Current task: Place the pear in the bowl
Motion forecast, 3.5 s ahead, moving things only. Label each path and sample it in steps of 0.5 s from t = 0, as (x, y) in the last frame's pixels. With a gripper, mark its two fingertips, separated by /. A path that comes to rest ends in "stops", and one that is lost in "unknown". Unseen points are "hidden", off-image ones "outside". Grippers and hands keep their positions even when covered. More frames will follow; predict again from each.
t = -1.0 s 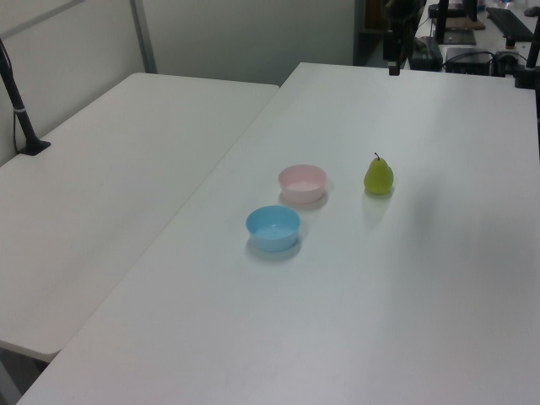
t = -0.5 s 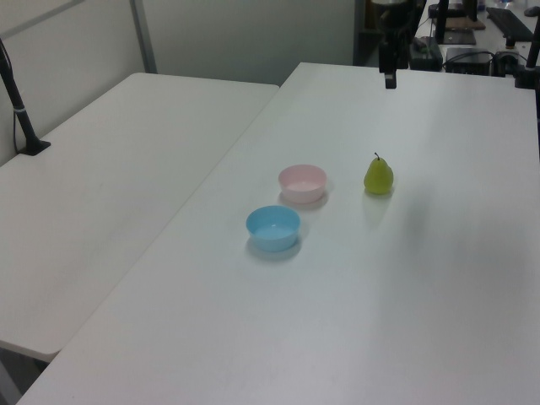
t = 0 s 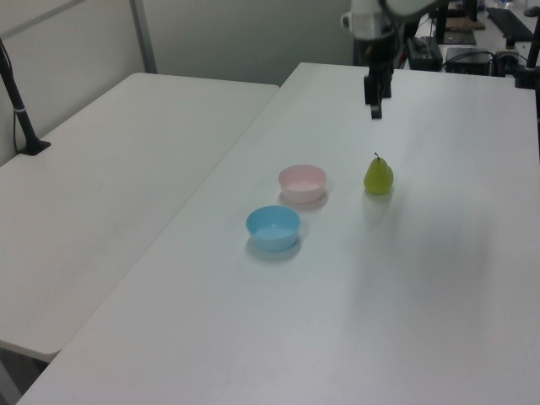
green pear: (379, 177) (379, 177) (379, 176) (371, 167) (344, 148) (323, 166) (311, 177) (310, 179)
gripper: (386, 101)/(377, 120) (375, 152)/(370, 174) (380, 166)/(378, 185) (376, 156)/(375, 174) (338, 133)/(331, 147) (317, 160)/(308, 175) (317, 163)/(307, 180) (343, 115)/(330, 132)

